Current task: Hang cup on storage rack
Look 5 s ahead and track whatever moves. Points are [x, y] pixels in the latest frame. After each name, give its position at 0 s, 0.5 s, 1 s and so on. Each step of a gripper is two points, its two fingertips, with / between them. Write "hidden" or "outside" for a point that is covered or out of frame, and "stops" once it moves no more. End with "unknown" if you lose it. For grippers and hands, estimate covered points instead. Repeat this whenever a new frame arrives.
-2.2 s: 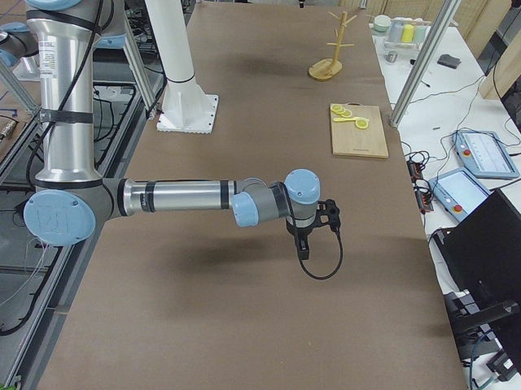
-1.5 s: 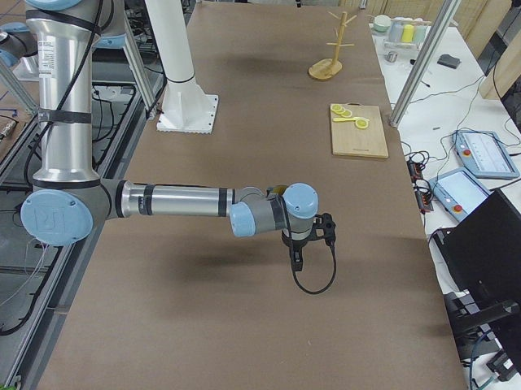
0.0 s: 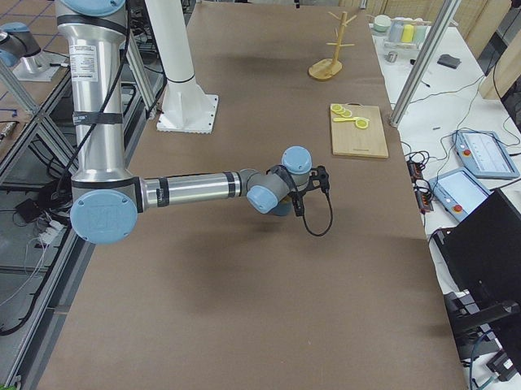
dark blue cup with yellow inside: [279, 201] [279, 201] [279, 201] [286, 181] [292, 157] [290, 138] [286, 120] [284, 113] stops
robot's left gripper: outside/[294, 5] outside/[296, 5] outside/[296, 5] outside/[296, 5] [298, 10]/[298, 15] [299, 29]/[298, 31] [294, 51]/[291, 52] [285, 70]/[278, 73] [280, 80]/[271, 84] [278, 91]/[268, 96] [276, 95]/[265, 101]
robot's right gripper: [292, 190]/[297, 212] [284, 196]/[288, 218] [283, 203]/[285, 212] [290, 192]/[290, 193] [295, 154]/[295, 155] [290, 125]/[290, 126] [285, 115]/[285, 116] [286, 115]/[286, 116] [290, 105]/[290, 118] [303, 126]/[304, 143] [305, 139]/[307, 156]

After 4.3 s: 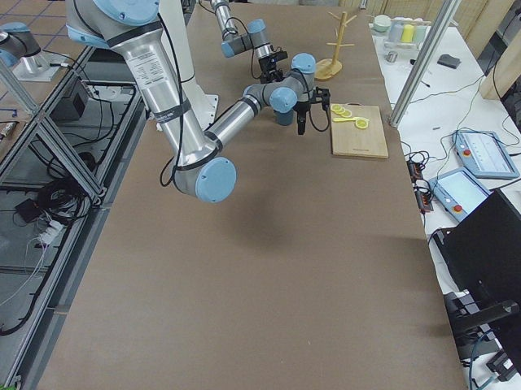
dark blue cup with yellow inside: [284, 113] [284, 113] [284, 113] [284, 113] [284, 113] [284, 113] [285, 109] [285, 103] [298, 89] [324, 64] [340, 47]
robot's left gripper: [280, 88]/[270, 93] [276, 94]/[265, 99] [277, 98]/[267, 105] [279, 101]/[270, 108] [280, 103]/[271, 109] [281, 102]/[273, 109] [277, 107]/[274, 110] [274, 107]/[271, 108] [283, 93]/[281, 94] [310, 69]/[311, 68] [327, 45]/[330, 43]
robot's right gripper: [300, 117]/[300, 133] [305, 136]/[307, 153] [305, 143]/[307, 160] [305, 147]/[307, 164] [304, 148]/[306, 165] [305, 147]/[306, 164] [305, 146]/[307, 163] [305, 145]/[307, 162] [305, 146]/[307, 163] [306, 153]/[308, 171] [309, 165]/[311, 184]

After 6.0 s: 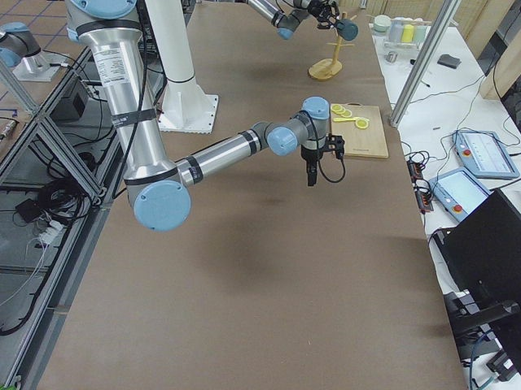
robot's left gripper: [336, 25]/[339, 21] [339, 21]/[341, 17] [339, 22]/[341, 18] [338, 23]/[340, 19] [336, 23]/[338, 19] [332, 25]/[339, 15] [317, 27]/[328, 10] [304, 27]/[310, 13] [304, 20]/[305, 19] [310, 5]/[307, 14] [306, 5]/[301, 15]
robot's right gripper: [309, 167]/[311, 185] [309, 167]/[311, 185] [309, 166]/[311, 184] [309, 166]/[310, 184] [308, 165]/[310, 183] [309, 164]/[310, 182] [308, 164]/[310, 182] [308, 166]/[310, 184] [308, 167]/[310, 185] [312, 181]/[314, 200] [304, 209]/[307, 231]

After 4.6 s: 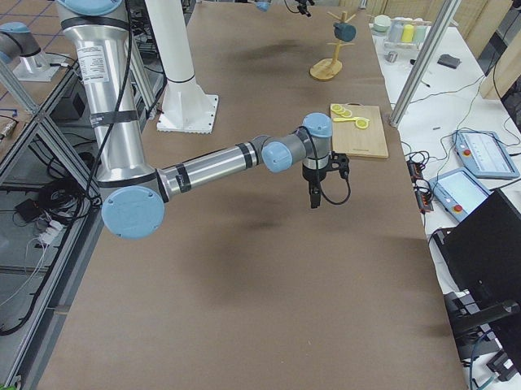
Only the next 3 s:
robot's left gripper: [310, 2]/[307, 13] [304, 6]/[300, 16] [297, 8]/[297, 14] [290, 6]/[290, 13] [288, 6]/[288, 13] [291, 6]/[291, 12] [292, 5]/[292, 12]
robot's right gripper: [311, 187]/[314, 207] [301, 213]/[303, 236] [288, 230]/[289, 254] [283, 235]/[284, 260] [282, 237]/[282, 262] stops

